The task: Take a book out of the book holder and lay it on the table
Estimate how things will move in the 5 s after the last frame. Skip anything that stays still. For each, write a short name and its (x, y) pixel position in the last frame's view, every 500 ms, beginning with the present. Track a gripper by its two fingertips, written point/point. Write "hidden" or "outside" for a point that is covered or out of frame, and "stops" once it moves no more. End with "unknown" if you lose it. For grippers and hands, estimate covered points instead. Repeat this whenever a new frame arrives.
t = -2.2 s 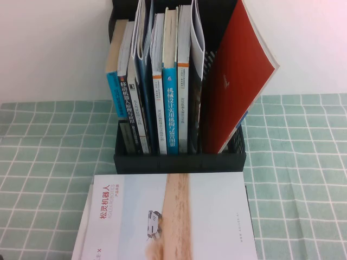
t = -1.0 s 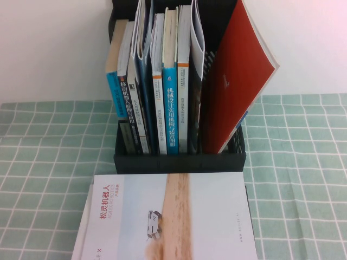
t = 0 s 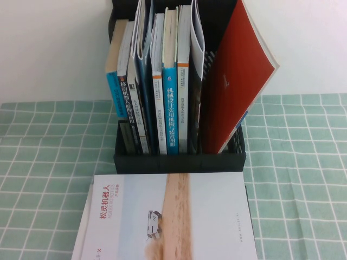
red book: (237, 79) (237, 79) (237, 79) (237, 78) (229, 76) (218, 75) (219, 75) (219, 75) (219, 75) (216, 75) (208, 76)
thin white booklet: (247, 84) (247, 84) (247, 84) hidden hidden (240, 79) (241, 77) (241, 75) (242, 75) (253, 71) (279, 57)
robot's left gripper: outside (85, 92)/(85, 92) (209, 98)/(209, 98) (307, 93)/(307, 93) (257, 72)/(257, 72) (256, 72)/(256, 72) (256, 72)/(256, 72) (255, 72)/(255, 72) (256, 72)/(256, 72) (263, 61)/(263, 61) outside
robot's right gripper: outside outside (343, 133)/(343, 133) (340, 128)/(340, 128) (339, 125)/(339, 125) (288, 131)/(299, 121) (243, 119)/(259, 110) (218, 125)/(231, 115) (228, 111)/(241, 105) (242, 98)/(242, 98) (280, 8)/(280, 8)

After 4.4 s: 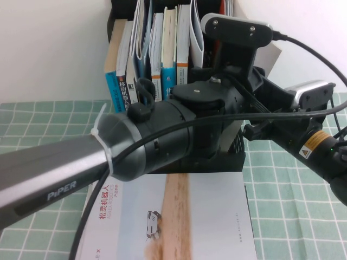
red book: (218, 75) (210, 76) (205, 77) stops
thin white booklet: (247, 74) (274, 60) (282, 67) (262, 107) (242, 147) (225, 173) (211, 179) (198, 185) (191, 191) (191, 192) (190, 194)
white brochure with rover photo: (169, 227) (169, 227) (169, 227) (169, 227) (169, 227) (169, 229) (169, 234) (169, 238) (169, 241) stops
robot's left gripper: (258, 71)/(258, 71) outside outside (178, 63)/(178, 63) (163, 74)/(163, 74) (196, 144)/(196, 144) (205, 153)/(205, 153) (207, 155)/(207, 155) (214, 163)/(214, 163) (233, 189)/(233, 189) (243, 204)/(243, 204)
robot's right gripper: (242, 99)/(243, 98) (265, 33)/(266, 33) outside (308, 69)/(308, 68) (243, 124)/(243, 123) (162, 133)/(162, 133) (150, 160)/(150, 159) (144, 186)/(145, 174) (136, 227)/(133, 201) (135, 210)/(134, 205) (154, 129)/(154, 129)

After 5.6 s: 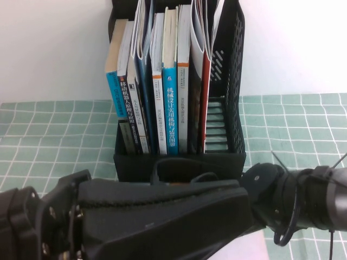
robot's left gripper: (242, 202)/(242, 202) (240, 199)/(240, 199) (25, 32)/(25, 32) outside outside outside stops
robot's right gripper: (139, 250)/(139, 250) (166, 142)/(166, 142) outside outside outside outside outside outside outside stops

